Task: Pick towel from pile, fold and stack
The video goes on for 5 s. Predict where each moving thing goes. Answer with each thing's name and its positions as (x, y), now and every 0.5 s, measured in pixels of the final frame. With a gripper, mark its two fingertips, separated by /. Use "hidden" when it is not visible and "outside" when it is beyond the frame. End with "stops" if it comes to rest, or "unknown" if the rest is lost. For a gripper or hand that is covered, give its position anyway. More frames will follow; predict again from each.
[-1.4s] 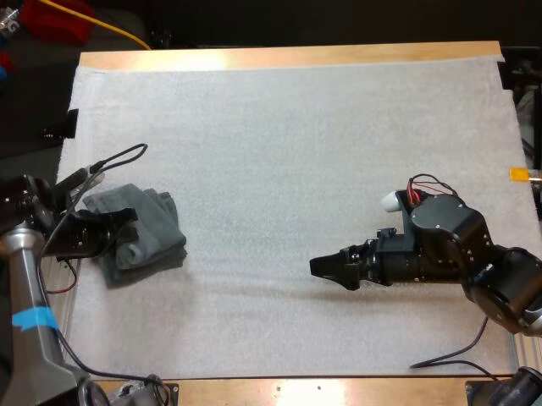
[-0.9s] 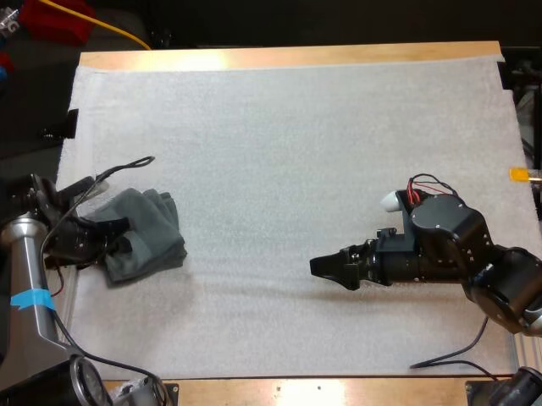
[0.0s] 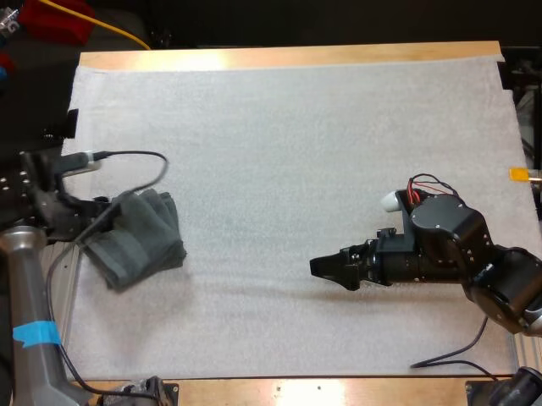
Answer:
robot's left gripper: (73, 217)/(112, 202) (103, 185)/(144, 180) (118, 201)/(155, 196) (127, 212)/(162, 207) (116, 200)/(153, 195) (103, 220)/(145, 213) (112, 234)/(151, 228) (124, 244)/(161, 236) (125, 242)/(161, 235) (110, 199)/(150, 192) (106, 199)/(149, 194)
robot's right gripper: (313, 265)/(338, 240) (313, 265)/(338, 240) (313, 265)/(338, 240) (313, 265)/(338, 240) (313, 265)/(338, 240) (313, 265)/(338, 240) (313, 265)/(338, 240) (313, 265)/(338, 240) (313, 265)/(338, 240) (311, 263)/(337, 238) (316, 248)/(346, 222)

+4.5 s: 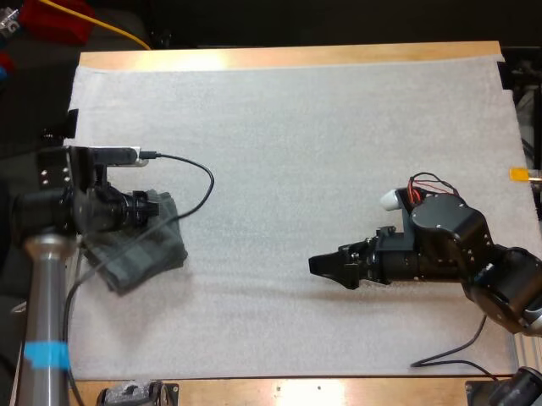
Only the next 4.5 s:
robot's left gripper: (110, 199)/(150, 192) (106, 199)/(149, 194) (125, 207)/(168, 207) (118, 209)/(163, 210) (101, 208)/(153, 213) (57, 284)/(116, 291) (42, 362)/(102, 372) (52, 386)/(112, 392) (87, 349)/(140, 355) (116, 310)/(162, 314)
robot's right gripper: (311, 263)/(337, 238) (316, 248)/(346, 222) (380, 211)/(418, 194) (472, 201)/(526, 193) (504, 215)/outside (532, 240)/outside outside outside (524, 298)/outside (497, 287)/outside

